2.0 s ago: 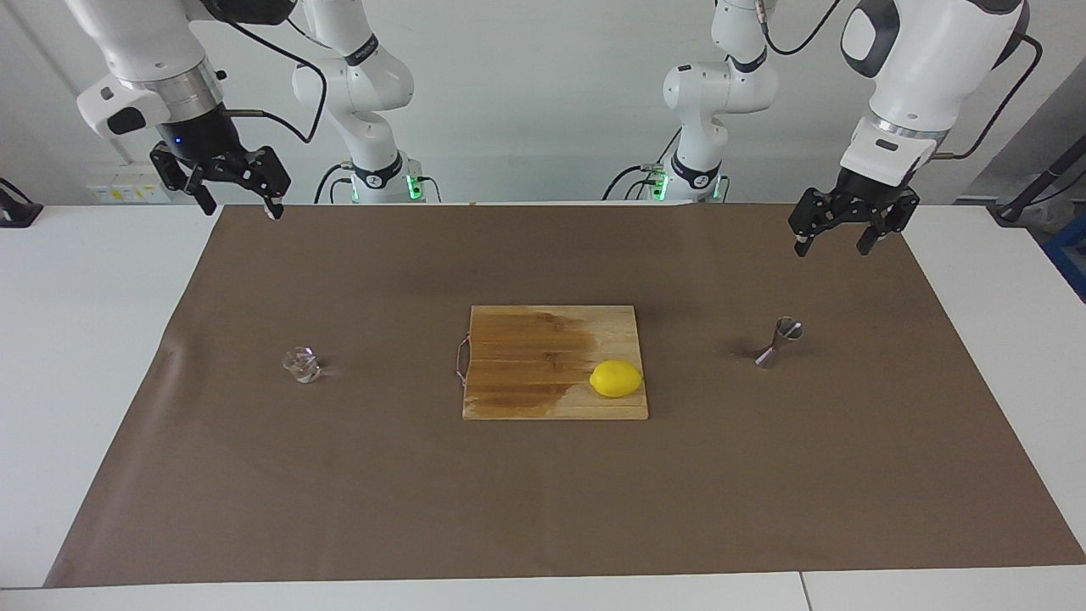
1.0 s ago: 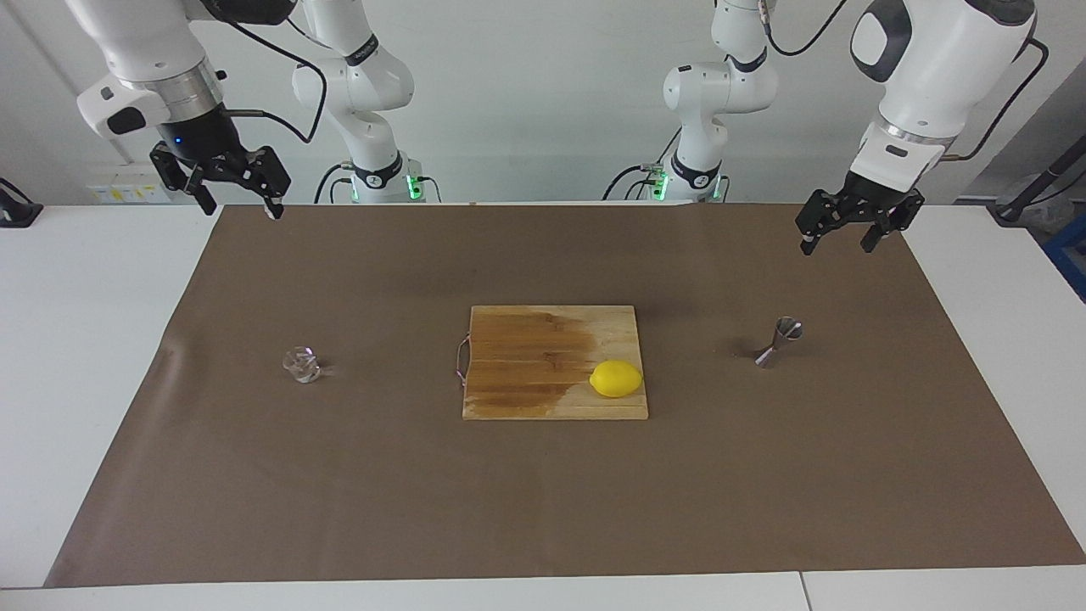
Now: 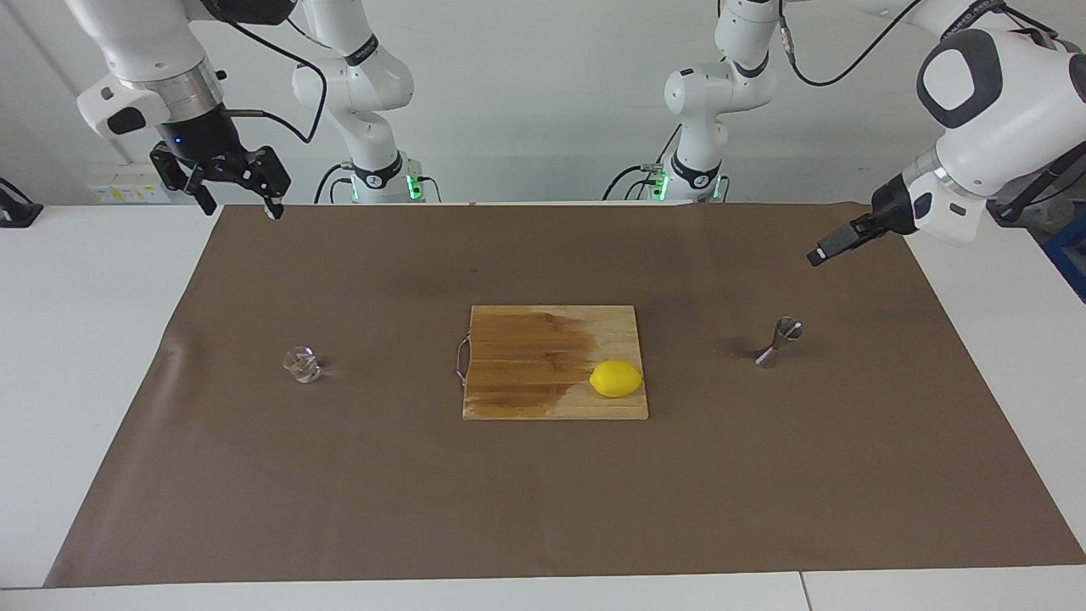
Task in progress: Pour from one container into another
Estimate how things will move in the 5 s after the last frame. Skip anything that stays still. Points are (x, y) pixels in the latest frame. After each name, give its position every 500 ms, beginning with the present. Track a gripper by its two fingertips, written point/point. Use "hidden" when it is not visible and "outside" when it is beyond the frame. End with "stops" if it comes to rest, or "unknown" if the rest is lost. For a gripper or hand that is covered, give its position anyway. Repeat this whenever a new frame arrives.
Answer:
robot's left gripper: (816, 261)/(850, 246) (827, 282)/(842, 259) (827, 290)/(825, 257) (829, 305)/(817, 265) (829, 327)/(812, 283) (817, 334)/(801, 288) (809, 340)/(794, 294) (804, 351)/(791, 306) (808, 352)/(793, 308) stops

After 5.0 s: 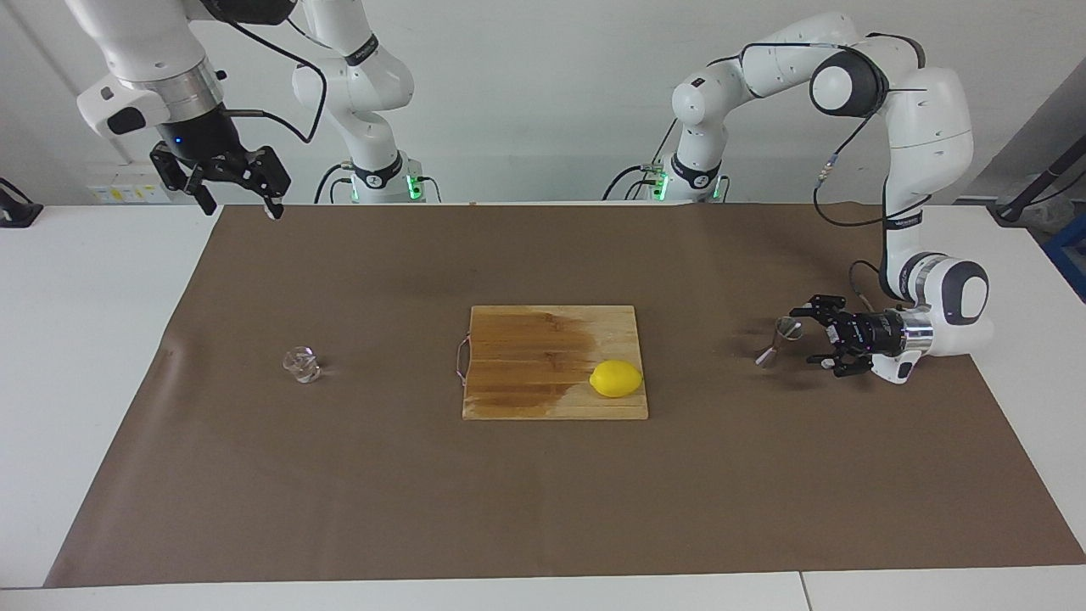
metal jigger: (779, 341) (779, 341) (779, 341) (779, 341) (777, 345) (776, 345) (759, 342) (713, 339) (669, 333) (638, 335) (591, 333)
robot's left gripper: (810, 358)/(794, 315) (804, 359)/(788, 317) (801, 359)/(786, 317) (796, 357)/(783, 319) (790, 350)/(782, 326) (788, 349)/(780, 326) (771, 347)/(765, 324) (716, 340)/(717, 317) (668, 330)/(670, 307) (628, 331)/(630, 308) (583, 331)/(587, 308)

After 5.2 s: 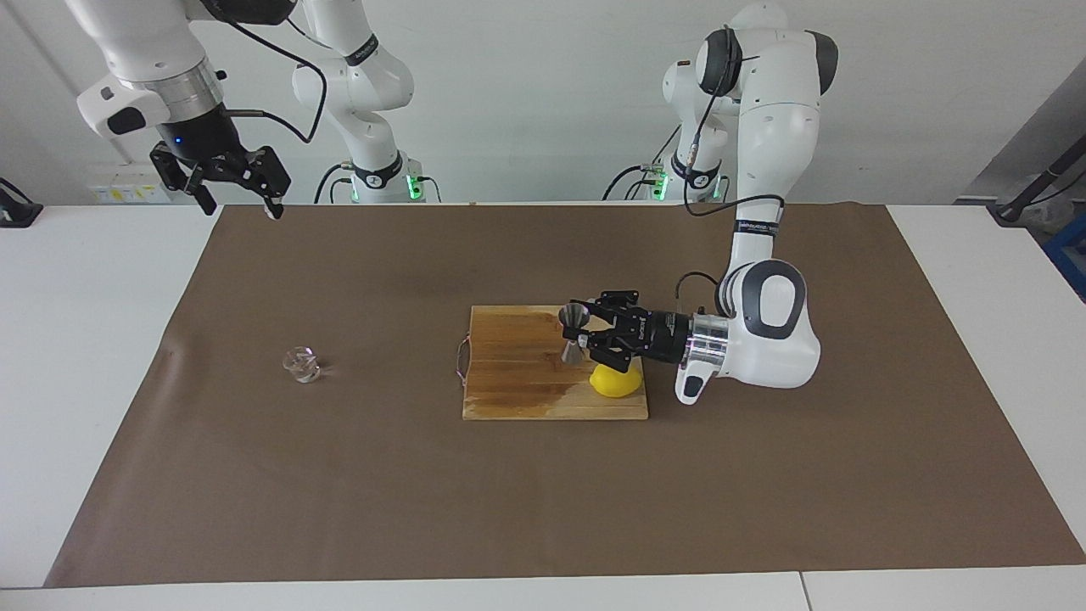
metal jigger: (574, 331) (542, 338) (515, 343) (500, 346) (490, 345) stops
robot's left gripper: (567, 330)/(573, 307) (536, 340)/(540, 317) (504, 343)/(509, 321) (490, 347)/(494, 326) (478, 343)/(484, 323) (471, 344)/(476, 323) (471, 345)/(476, 323) (473, 352)/(481, 321) (480, 360)/(488, 322) (483, 362)/(491, 325) (494, 369)/(498, 329)

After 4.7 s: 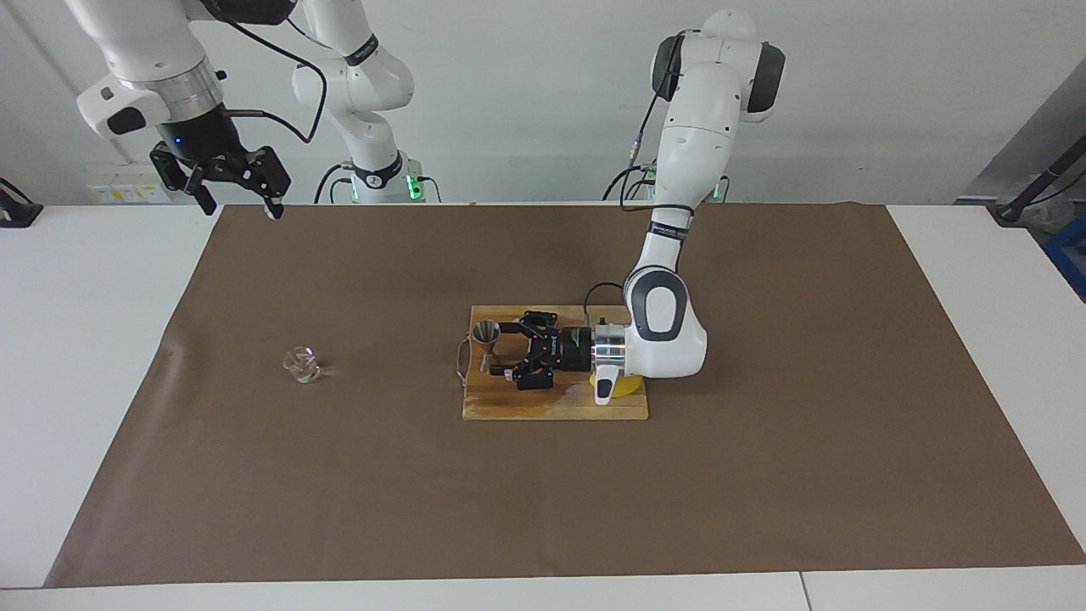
small clear glass: (302, 363) (302, 363) (302, 363) (302, 363) (302, 363) (302, 363) (302, 363) (302, 363) (302, 363) (310, 367) (332, 358)
robot's left gripper: (492, 369)/(497, 330) (509, 373)/(511, 330) (595, 367)/(591, 325) (683, 358)/(685, 322) (753, 326)/(772, 303) (793, 294)/(833, 285) (846, 302)/(904, 304) (839, 310)/(898, 315) (809, 303)/(864, 303) (795, 290)/(850, 287) (801, 276)/(855, 274)
robot's right gripper: (213, 210)/(276, 213) (211, 218)/(277, 216) (213, 280)/(274, 256) (235, 326)/(279, 287) (256, 365)/(289, 322) (282, 381)/(307, 339) (286, 384)/(310, 342) (288, 384)/(312, 343) (297, 382)/(315, 350) (308, 380)/(319, 358) (323, 381)/(336, 358)

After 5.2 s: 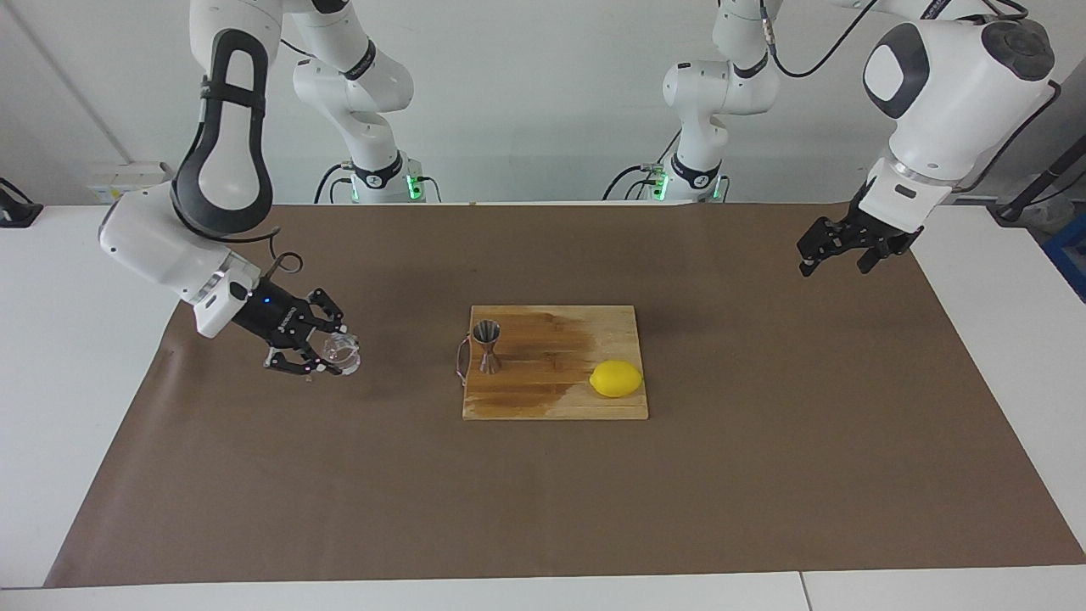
small clear glass: (341, 353) (404, 337) (436, 325) (450, 319) (463, 312) (466, 306) stops
robot's left gripper: (808, 271)/(862, 268) (812, 262)/(866, 259) (813, 263)/(867, 260) (811, 263)/(866, 260) (820, 262)/(875, 258) (820, 262)/(874, 257) (823, 261)/(876, 256) (817, 253)/(870, 248) stops
robot's right gripper: (341, 371)/(355, 347) (401, 356)/(414, 332) (430, 346)/(443, 323) (452, 337)/(464, 315) (452, 333)/(464, 311) (456, 325)/(468, 304) (450, 320)/(463, 299) stops

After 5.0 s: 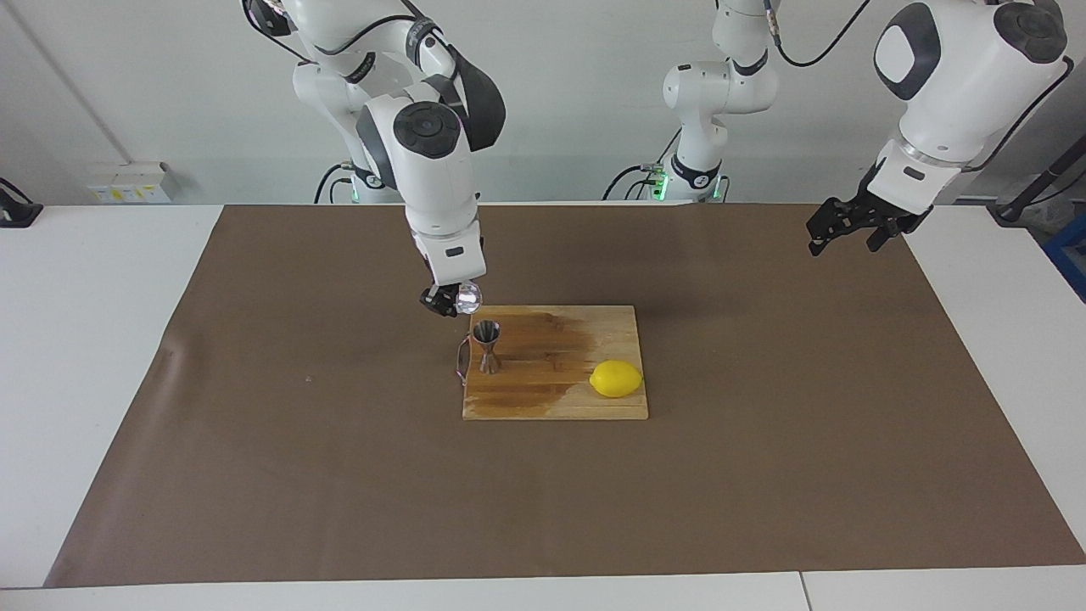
small clear glass: (468, 299) (473, 303) (471, 311) (471, 319) (473, 324) (479, 326) (479, 327) (478, 328) (472, 315) (400, 326) (306, 353)
robot's right gripper: (451, 313)/(466, 293) (459, 316)/(472, 296) (455, 323)/(469, 302) (453, 330)/(467, 309) (455, 333)/(468, 313) (460, 335)/(474, 315) (461, 336)/(475, 317) (461, 339)/(476, 319) (466, 328)/(481, 307) (390, 344)/(406, 320) (300, 377)/(317, 352)

